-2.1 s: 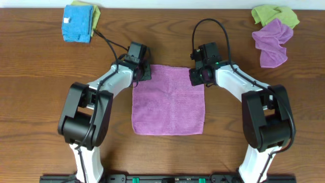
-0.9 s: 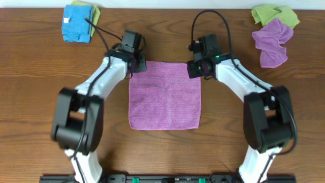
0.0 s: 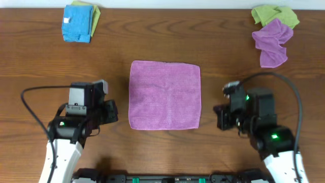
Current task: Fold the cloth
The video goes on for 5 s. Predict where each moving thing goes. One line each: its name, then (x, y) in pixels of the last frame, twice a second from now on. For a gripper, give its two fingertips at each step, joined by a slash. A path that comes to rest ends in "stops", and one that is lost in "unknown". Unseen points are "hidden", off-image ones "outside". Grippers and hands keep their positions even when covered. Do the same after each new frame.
purple cloth: (165, 96) (165, 96) (165, 96) (165, 96) (165, 96) (165, 95) (165, 93) (165, 81) (165, 75) stops
left gripper: (113, 109)/(115, 117) (125, 116)/(126, 119) (129, 118)/(127, 121) (132, 119)/(128, 124) (136, 120)/(130, 125) (135, 119)/(132, 123) (135, 113)/(134, 115) (134, 86)/(134, 88) (133, 61)/(132, 63) (133, 63)/(133, 65) (132, 68)/(132, 71)
right gripper: (217, 112)/(219, 123) (202, 127)/(203, 129) (200, 125)/(201, 127) (198, 123)/(199, 125) (197, 122)/(197, 124) (196, 122)/(197, 124) (196, 117)/(196, 119) (195, 90)/(195, 92) (195, 66)/(195, 68) (195, 66)/(196, 68) (195, 71)/(196, 73)

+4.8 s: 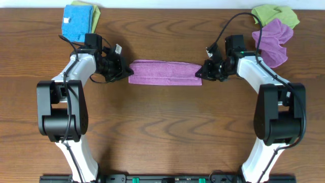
left gripper: (133, 71)/(133, 74) (131, 64)/(132, 66) (129, 57)/(132, 59) (131, 64)/(135, 65) (134, 70)/(138, 70) (135, 70)/(139, 71) (136, 71)/(140, 71) (137, 73)/(141, 74) stops
right gripper: (196, 74)/(196, 76) (195, 68)/(197, 69) (194, 63)/(198, 62) (194, 65)/(198, 65) (194, 68)/(198, 68) (194, 66)/(198, 66) (194, 70)/(197, 69) (193, 73)/(197, 73) (197, 69)/(199, 72) (202, 67)/(203, 70) (197, 71)/(198, 74)

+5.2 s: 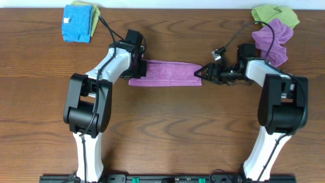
purple cloth: (165, 73) (165, 73) (165, 70) (166, 71) (166, 72) (166, 73) (165, 73) (164, 75) (161, 77) (157, 80) (152, 82)
left gripper: (137, 74)/(141, 74) (137, 74)/(141, 74) (139, 75)/(142, 75) (149, 78)/(152, 79) (151, 80)/(155, 81) (151, 81)/(155, 81) (145, 71)/(149, 72) (132, 62)/(135, 64) (105, 65)/(104, 74) (104, 77)/(102, 86) (104, 77)/(102, 86)
right gripper: (194, 73)/(196, 76) (192, 76)/(193, 78) (188, 65)/(189, 67) (182, 64)/(182, 66) (184, 65)/(184, 67) (185, 63)/(186, 65) (183, 64)/(184, 66) (179, 66)/(180, 68) (169, 73)/(170, 75) (156, 80)/(158, 82) (147, 88)/(148, 90)

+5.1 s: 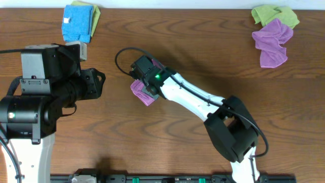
left gripper: (104, 77)/(102, 86) (106, 71)/(103, 83) (105, 59)/(102, 73) (111, 55)/(107, 69) (128, 71)/(124, 82) (146, 86)/(140, 94) (154, 92)/(148, 98) (153, 89)/(148, 96) (153, 88)/(150, 94) (151, 89)/(148, 93) (147, 90)/(145, 94)
right gripper: (145, 89)/(147, 91) (142, 93)/(144, 95) (138, 98)/(145, 102) (144, 96)/(155, 103) (169, 79)/(179, 90) (194, 62)/(203, 77) (207, 53)/(215, 70) (209, 53)/(217, 70) stops

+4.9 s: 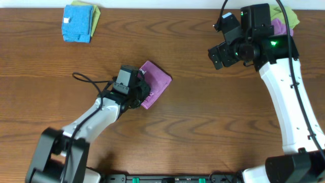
purple cloth: (149, 84) (146, 92) (144, 94) (142, 95) (143, 95) (143, 95) (143, 95) (143, 95) (143, 95) (144, 91) (144, 75)
left gripper: (148, 89)/(146, 93) (141, 95)/(139, 99) (137, 99)/(135, 102) (135, 101)/(132, 105) (134, 101)/(131, 106) (134, 101)/(133, 107) (134, 101)/(136, 106) (134, 100)/(136, 104) (136, 99)/(137, 102) (139, 97)/(139, 99) (140, 80)/(140, 82)

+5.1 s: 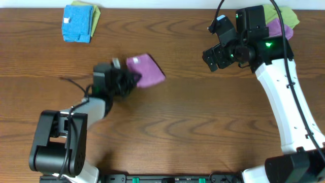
purple cloth: (144, 71) (100, 17) (73, 7) (73, 1) (78, 6) (77, 12) (77, 14) stops
left gripper: (140, 75)/(140, 77) (97, 23)/(98, 26) (73, 9)/(75, 11) (73, 4)/(75, 5) (77, 9)/(78, 11) (77, 11)/(79, 14) (68, 12)/(75, 16) (59, 15)/(70, 24) (53, 22)/(67, 36) (72, 59)/(80, 79) (86, 88)/(91, 113)
right gripper: (204, 54)/(212, 71) (203, 53)/(212, 71) (203, 53)/(211, 70) (202, 54)/(212, 71) (203, 55)/(212, 72) (203, 55)/(212, 72) (203, 55)/(212, 72) (203, 56)/(212, 73) (205, 62)/(215, 80) (219, 85)/(229, 109) (231, 103)/(241, 131)

